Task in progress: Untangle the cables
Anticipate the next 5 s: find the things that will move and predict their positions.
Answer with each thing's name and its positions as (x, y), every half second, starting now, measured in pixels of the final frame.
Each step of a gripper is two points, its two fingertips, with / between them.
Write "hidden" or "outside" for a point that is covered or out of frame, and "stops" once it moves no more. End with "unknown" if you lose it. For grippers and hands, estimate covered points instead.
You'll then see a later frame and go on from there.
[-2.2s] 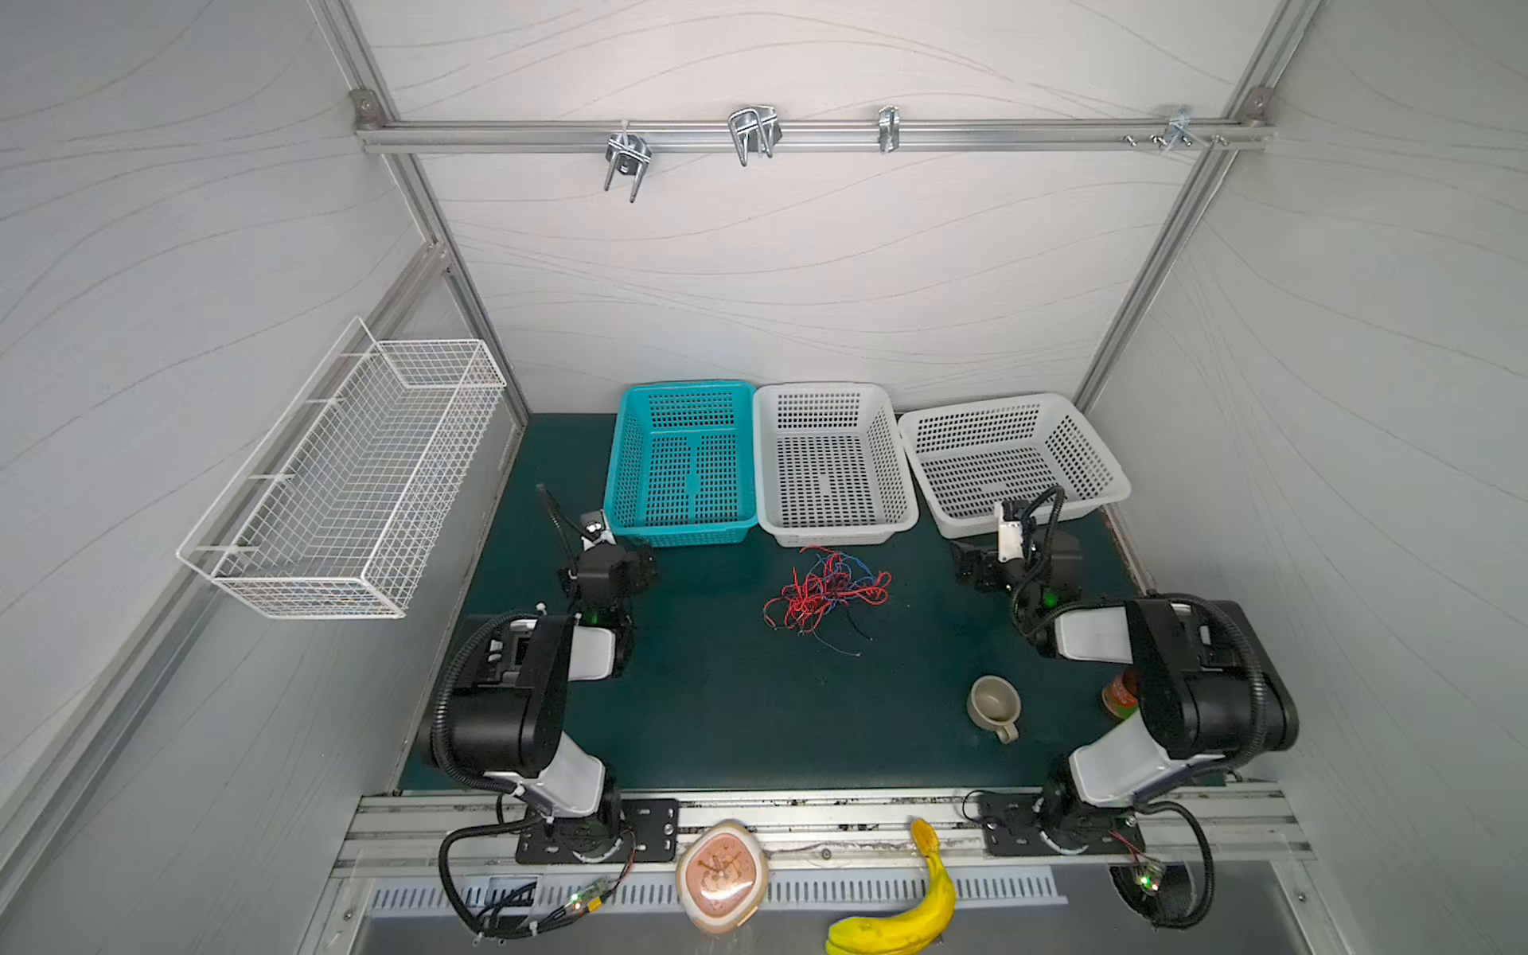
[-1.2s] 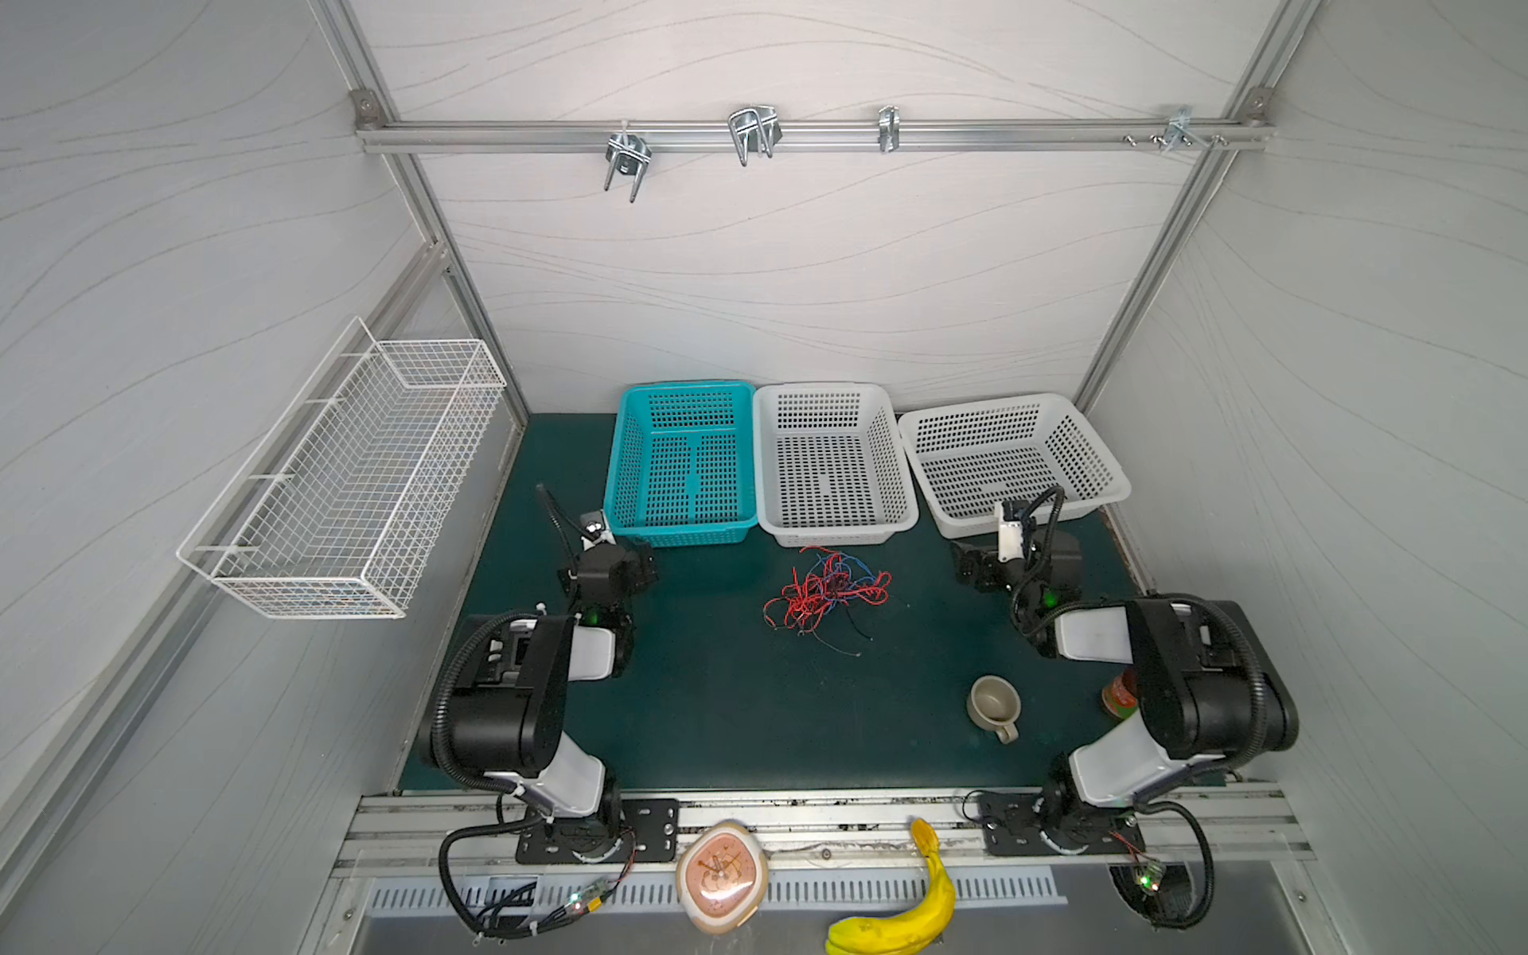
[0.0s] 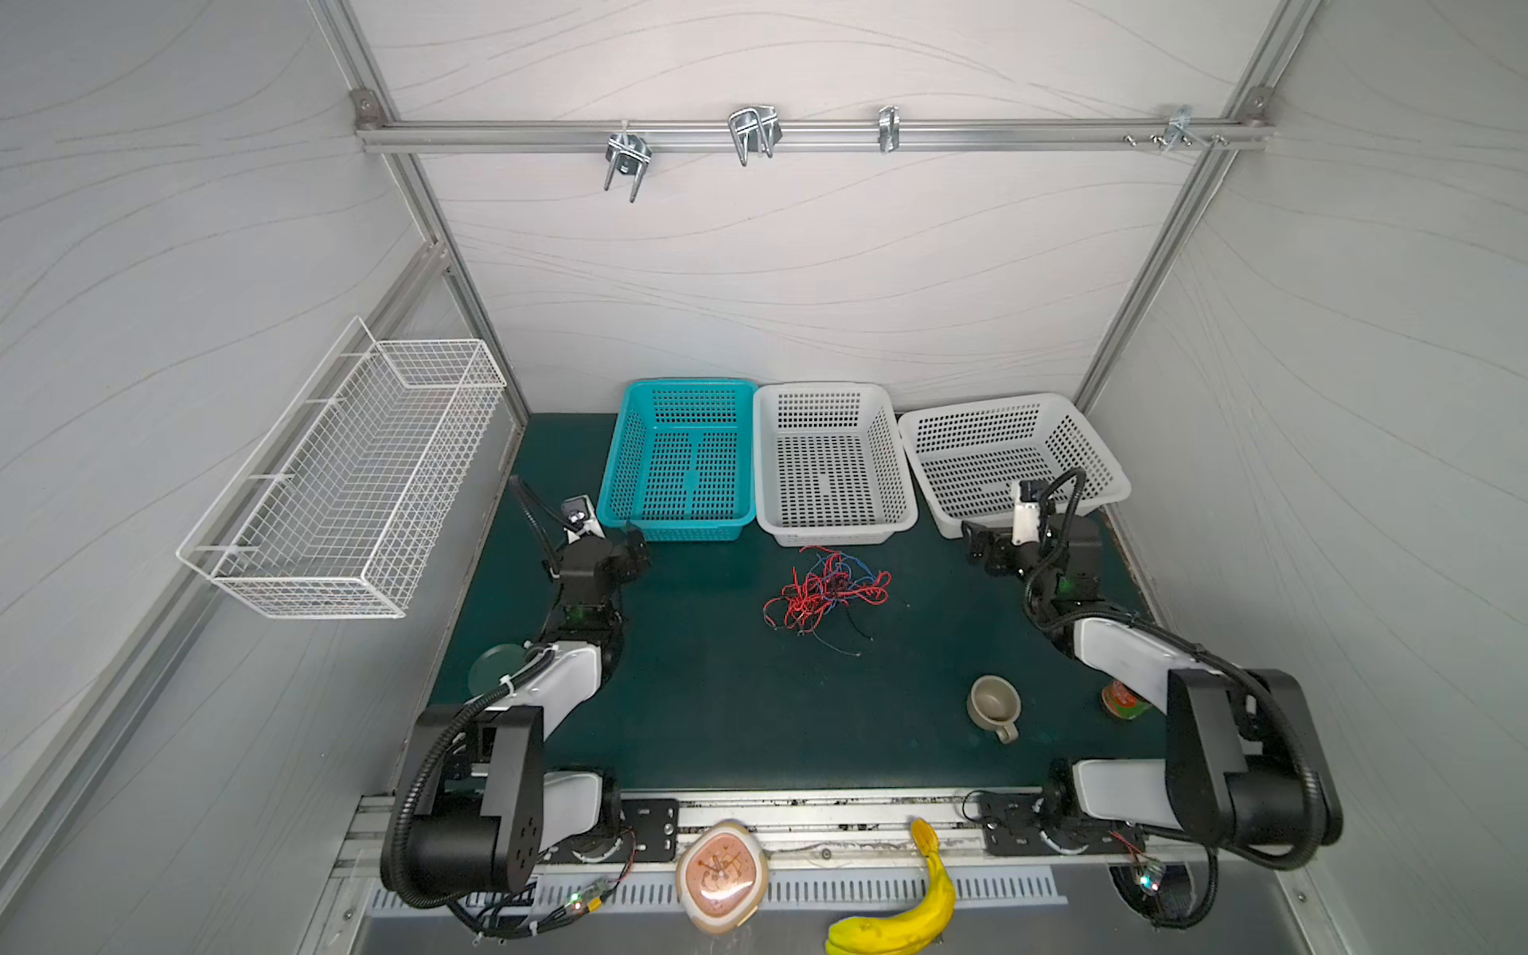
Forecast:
black cable: (833, 602) (833, 602) (833, 602) (833, 602) (833, 602) (829, 602) (826, 602) (830, 596) (848, 584) (883, 573) (901, 573)
blue cable: (840, 575) (840, 575) (840, 575) (840, 575) (839, 575) (834, 575) (832, 575) (835, 575) (841, 580) (844, 594) (833, 605)
left gripper: (642, 537)/(642, 568) (664, 537)/(664, 573) (735, 572)/(735, 610) (784, 594)/(784, 632) (799, 589)/(798, 629) (805, 587)/(802, 628) (806, 591)/(802, 628) (806, 593)/(801, 626) (800, 592)/(795, 617) (782, 593)/(778, 604) (761, 594)/(756, 604)
right gripper: (964, 532)/(967, 563) (972, 552)/(972, 585) (915, 570)/(917, 607) (862, 579)/(864, 617) (844, 580)/(848, 618) (833, 586)/(839, 622) (835, 586)/(839, 609) (846, 574)/(849, 586) (894, 569)/(895, 579) (982, 587)/(982, 596) (1014, 599)/(1014, 608)

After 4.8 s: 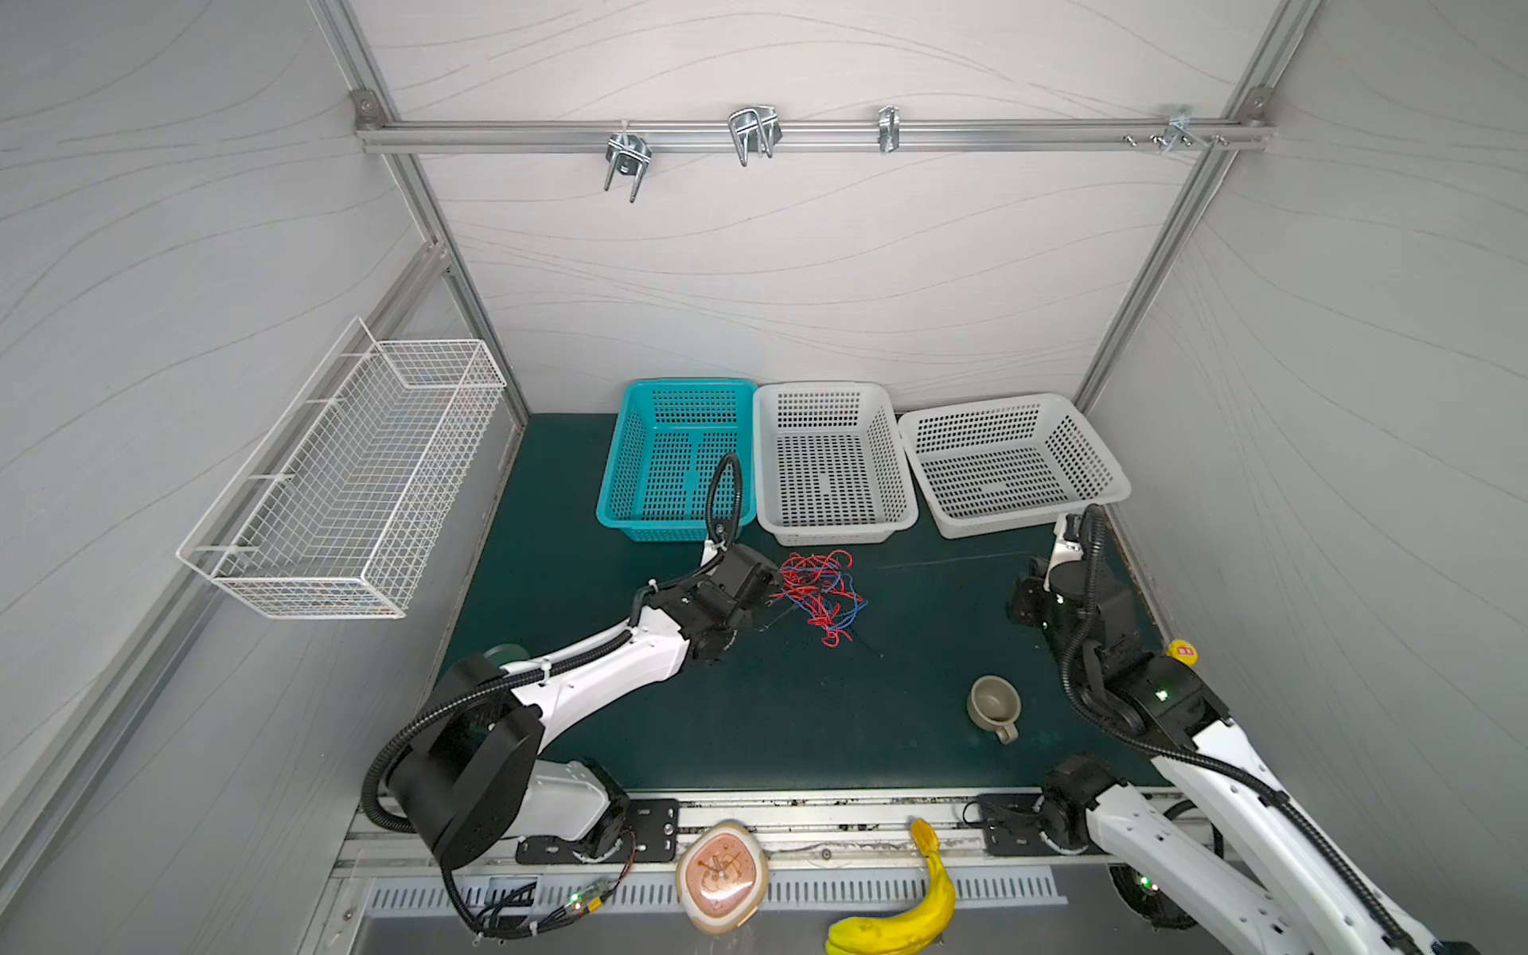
black cable: (902, 573) (898, 574) (892, 576) (875, 578) (861, 575) (856, 561) (855, 553) (866, 529) (870, 517) stops
red cable bundle: (817, 590) (806, 591) (796, 595) (790, 607) (799, 612) (806, 617) (809, 618) (838, 610) (851, 609) (852, 608) (835, 610)
blue cable: (836, 604) (828, 608) (819, 614) (810, 624) (812, 626) (816, 628) (818, 626) (860, 603) (870, 591) (860, 588) (852, 587)
left gripper: (766, 594)/(762, 604) (749, 594)/(744, 605) (733, 594)/(729, 611) (731, 591)/(729, 627) (778, 579)/(773, 618) (848, 596)/(831, 628) (862, 588)/(854, 602) (868, 556)/(863, 566) (874, 532)/(870, 541) stops
right gripper: (1012, 599)/(1012, 609) (1018, 598)/(1018, 607) (1015, 592)/(1015, 602) (977, 571)/(977, 580) (939, 557)/(939, 567) (930, 537)/(930, 548) (934, 527)/(936, 562) (926, 548)/(930, 588) (902, 567)/(906, 606) (865, 591)/(871, 626) (848, 599)/(855, 623)

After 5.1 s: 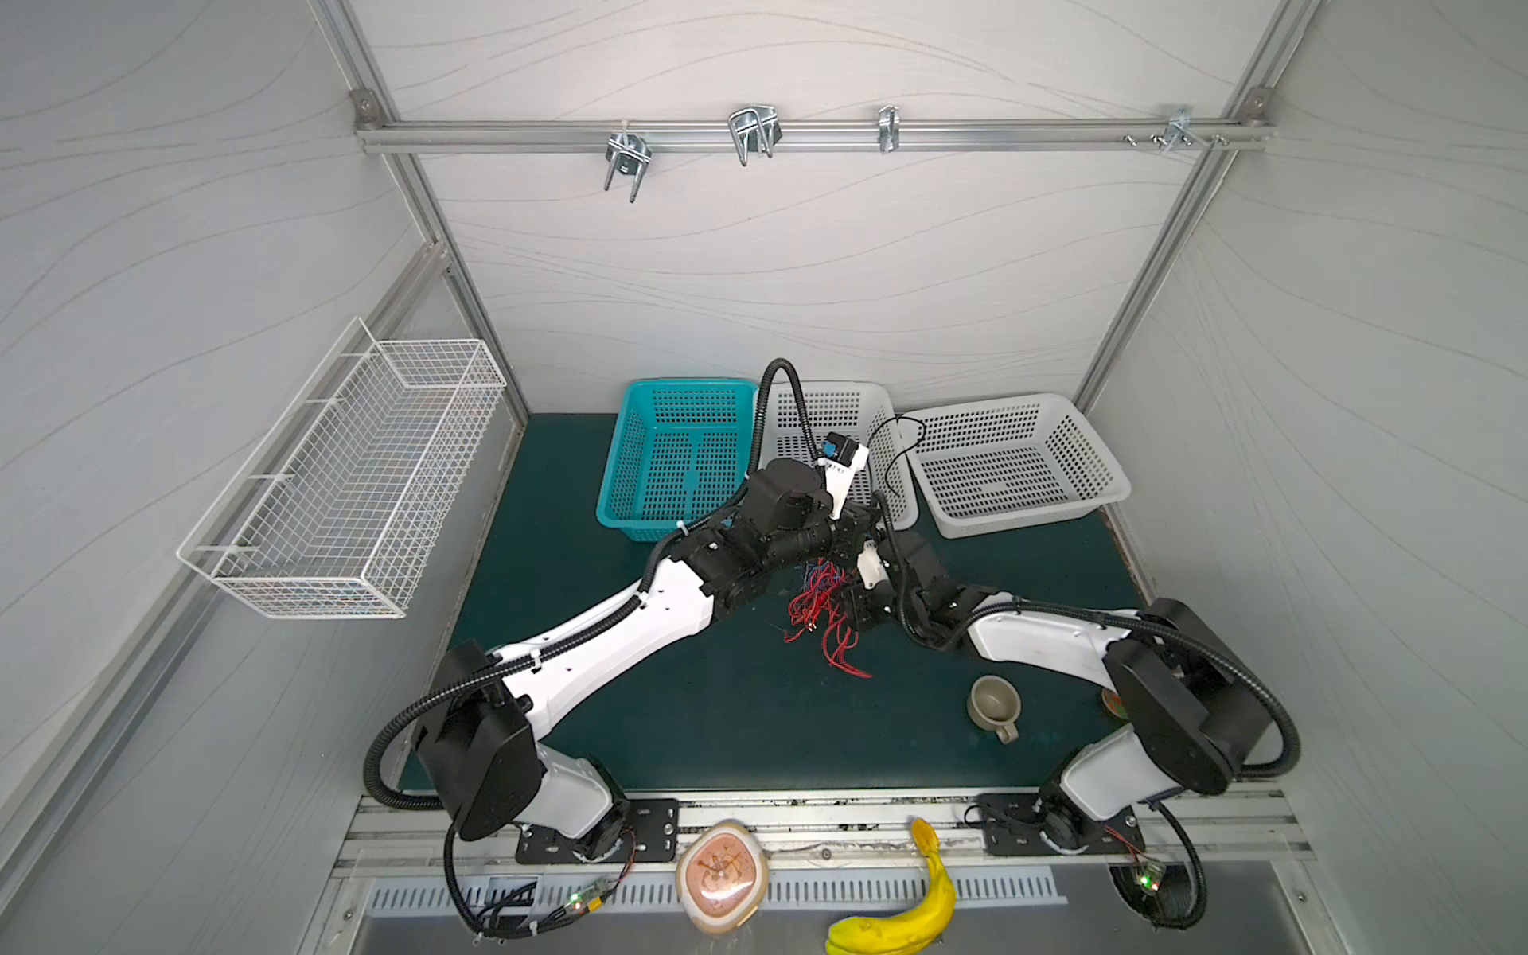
black cable: (862, 513) (840, 489) (778, 447) (713, 413) (686, 398) (671, 396) (681, 446) (692, 485) stops
left gripper: (871, 525)/(867, 535) (848, 509)/(843, 518) (787, 484)/(785, 493) (732, 459)/(730, 468) (710, 417)/(707, 427) (691, 382)/(691, 391) (697, 434)/(695, 443) (712, 489)/(706, 508) (746, 502)/(739, 534) (786, 533)/(778, 569) (826, 563)/(817, 604)
right gripper: (845, 599)/(852, 621) (838, 609)/(843, 618) (849, 613)/(854, 623) (856, 614)/(861, 623) (855, 615)/(860, 625) (855, 616)/(859, 626) (852, 615)/(857, 625) (848, 613)/(852, 622) (851, 605)/(855, 615) (860, 590)/(863, 601) (869, 575)/(871, 587)

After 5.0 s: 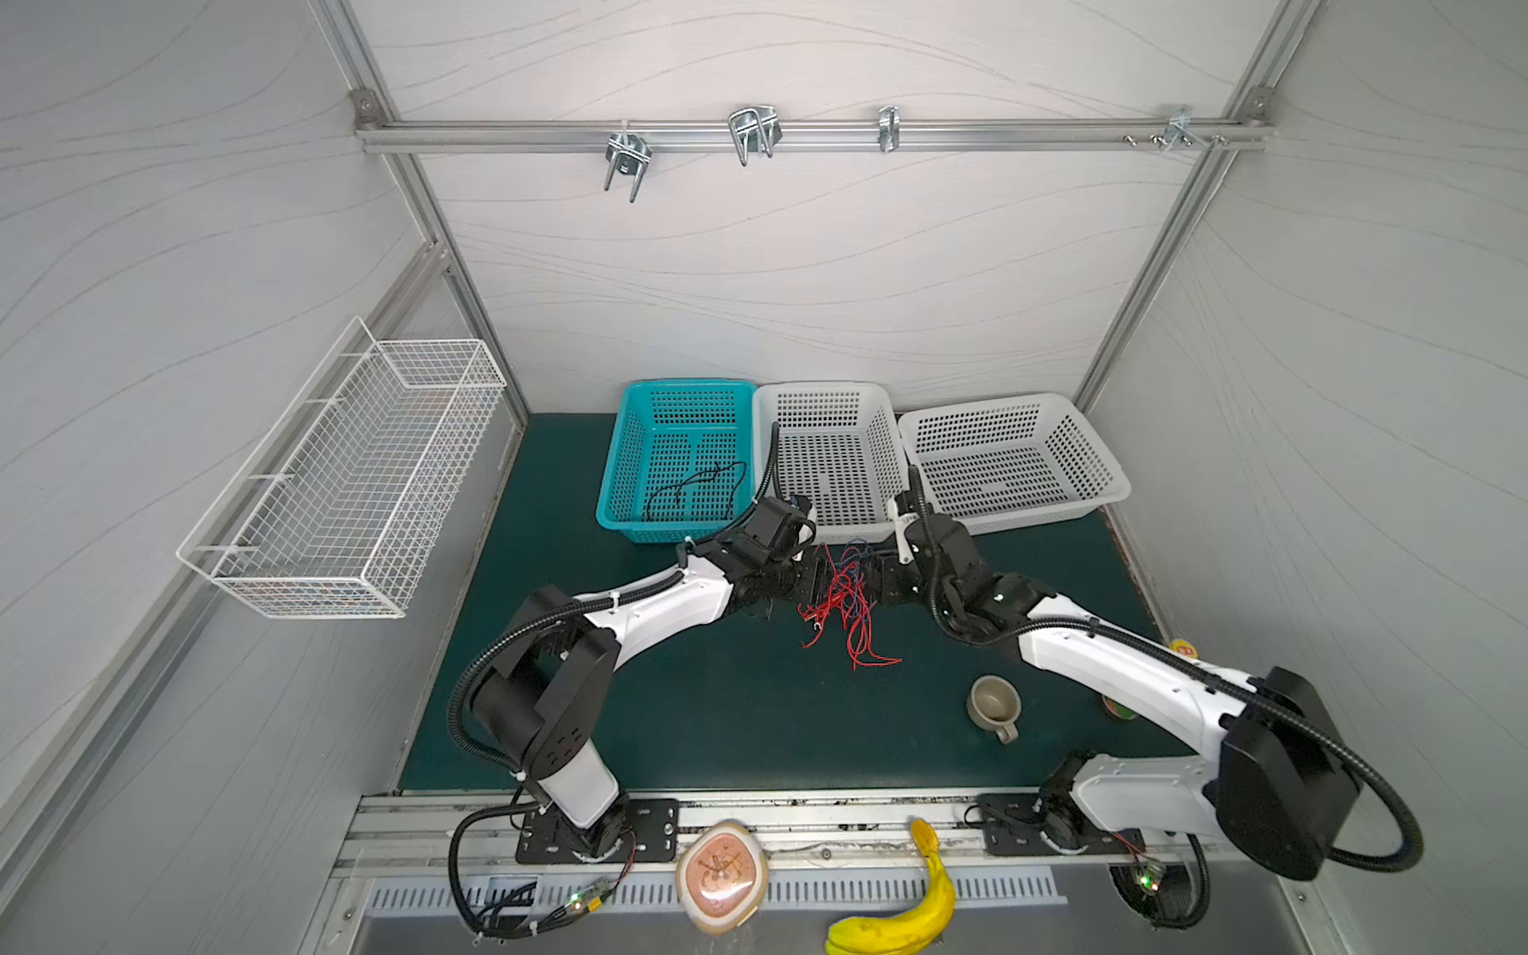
black cable: (826, 592) (819, 592) (819, 592) (819, 592) (819, 590) (810, 585) (787, 568) (764, 545) (733, 528) (660, 521) (679, 473)
red cable bundle: (845, 606) (845, 606) (845, 606) (845, 606) (847, 604) (852, 606) (867, 609) (894, 619) (912, 623) stops
blue cable: (850, 573) (850, 573) (850, 573) (850, 573) (850, 573) (859, 573) (876, 577) (904, 586) (923, 593) stops
left gripper: (826, 563)/(817, 604) (809, 583)/(802, 621) (805, 580)/(800, 616) (805, 581)/(801, 614) (809, 587)/(807, 600) (800, 581)/(798, 590) (768, 565)/(766, 575) (725, 555)/(723, 564) (687, 560)/(685, 569) (660, 551)/(658, 561) (679, 491)/(677, 501)
right gripper: (869, 575)/(871, 587) (862, 583)/(864, 594) (857, 590)/(859, 602) (857, 592)/(859, 602) (857, 592)/(859, 602) (859, 594)/(862, 604) (879, 598)/(882, 607) (909, 605)/(911, 615) (926, 612)/(928, 621) stops

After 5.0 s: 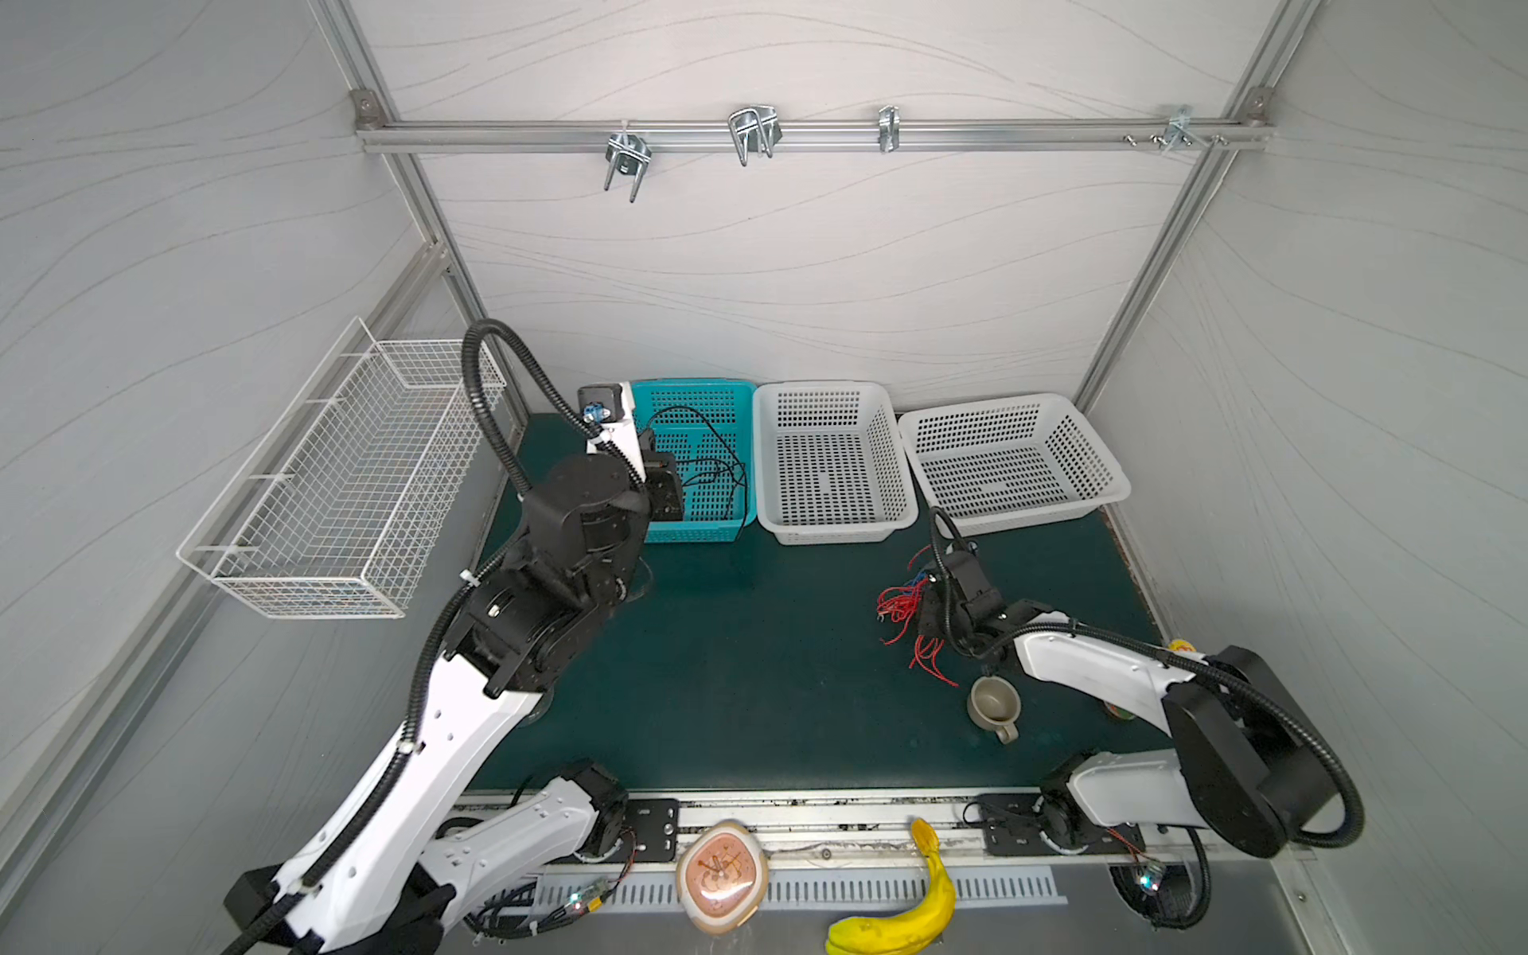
black cable: (680, 470) (666, 434) (654, 430) (658, 465) (676, 497) (675, 503) (672, 501) (670, 501) (668, 501) (668, 494) (674, 487)
red cable bundle: (917, 616) (912, 611) (899, 606) (886, 604) (886, 604) (884, 604) stops
blue cable: (931, 590) (926, 588) (913, 582) (898, 580) (898, 580) (897, 580) (894, 580) (893, 580) (893, 580) (893, 580) hidden
left gripper: (680, 487)/(678, 497) (654, 405)/(655, 414) (626, 377)/(628, 387) (640, 415)/(639, 425) (673, 447)/(669, 454) (688, 449)/(675, 479) (704, 474)/(696, 509) (714, 524)/(708, 560) (715, 560)/(710, 589) (718, 538)/(714, 552) (715, 495)/(711, 505)
right gripper: (926, 611)/(929, 621) (917, 608)/(919, 618) (899, 601)/(901, 611) (883, 597)/(886, 606) (883, 597)/(886, 606) (881, 598)/(884, 607) (877, 599)/(880, 609) stops

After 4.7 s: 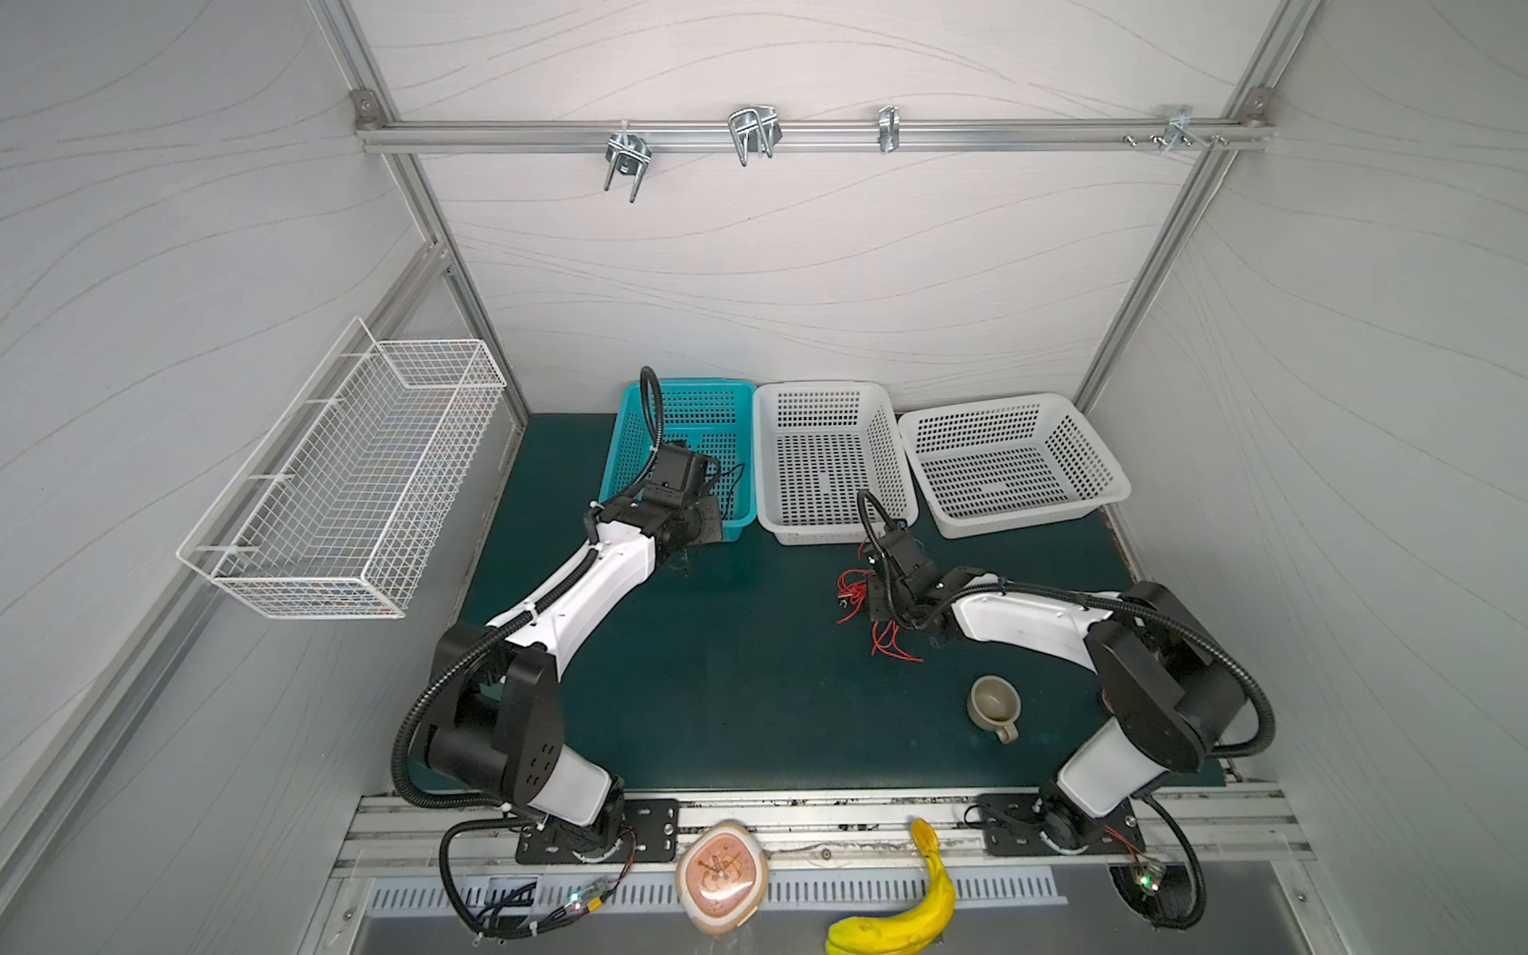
left gripper: (719, 518)/(716, 528) (711, 475)/(707, 485) (711, 485)/(707, 494) (711, 477)/(706, 486) (709, 462)/(705, 472) (685, 434)/(680, 444) (712, 441)/(698, 464) (753, 447)/(748, 486) (814, 528)/(804, 566) (842, 572)/(830, 609) (855, 601)/(843, 636)
right gripper: (871, 597)/(874, 606) (864, 599)/(867, 609) (866, 599)/(868, 609) (866, 598)/(868, 609) (865, 597)/(867, 609) (864, 595)/(867, 609) (864, 590)/(869, 613) (867, 579)/(874, 615) (908, 571)/(911, 608) (920, 565)/(926, 600) (919, 560)/(929, 592)

